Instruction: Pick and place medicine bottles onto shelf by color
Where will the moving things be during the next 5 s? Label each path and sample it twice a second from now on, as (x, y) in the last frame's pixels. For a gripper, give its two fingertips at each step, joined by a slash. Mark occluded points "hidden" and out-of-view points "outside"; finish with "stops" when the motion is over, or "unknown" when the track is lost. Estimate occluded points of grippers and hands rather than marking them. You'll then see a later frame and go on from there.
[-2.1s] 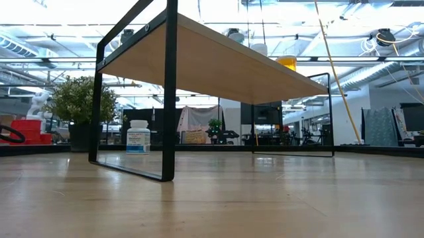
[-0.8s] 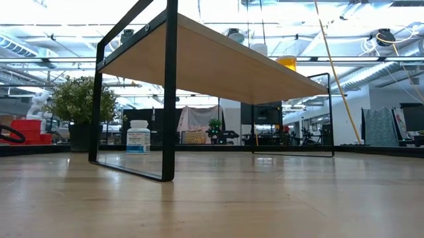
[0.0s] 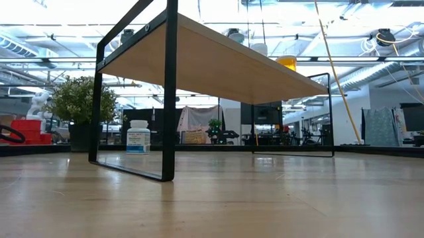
white bottle with blue label: hidden hidden hidden hidden hidden hidden (198, 28) (198, 28) (198, 28) (207, 29) (214, 30)
robot's left gripper: outside outside outside outside outside outside outside (170, 11)/(169, 5) (182, 36)/(180, 32) (195, 4)/outside (197, 11)/(188, 2)

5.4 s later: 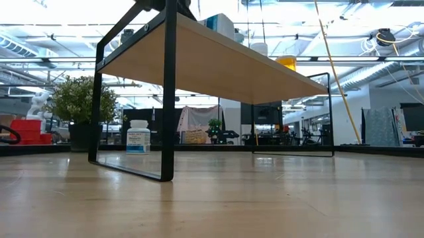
white bottle with blue label: (213, 30) (213, 30) (211, 32) (205, 17) (198, 6) (196, 2) (195, 0) hidden hidden hidden hidden
robot's left gripper: (203, 31)/(188, 19) (202, 38)/(190, 29) (209, 46)/(198, 40) (205, 37)/(196, 29) (194, 5)/outside (197, 0)/outside outside outside outside outside outside
robot's right gripper: outside outside outside outside outside/(219, 8) outside outside outside outside outside outside

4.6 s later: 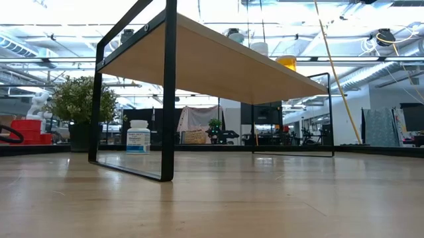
robot's left gripper: outside outside outside outside outside outside outside (193, 33)/(170, 28) (195, 37)/(173, 31) (196, 41)/(175, 34) (196, 51)/(175, 44)

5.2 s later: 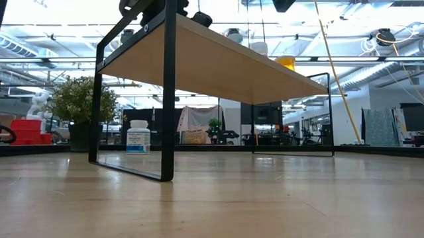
white bottle with blue label: (138, 137) (138, 137) (138, 137) (138, 137) (138, 137) (138, 137) (138, 137) (138, 137) (139, 137) (137, 108) (132, 61)
robot's left gripper: (200, 54)/(179, 49) (201, 58)/(180, 53) (203, 52)/(179, 48) (201, 3)/(183, 2) outside (134, 61)/(130, 60) (142, 92)/(135, 95) (144, 119)/(137, 124) (145, 125)/(140, 129) (139, 114)/(138, 119) (128, 65)/(132, 64)

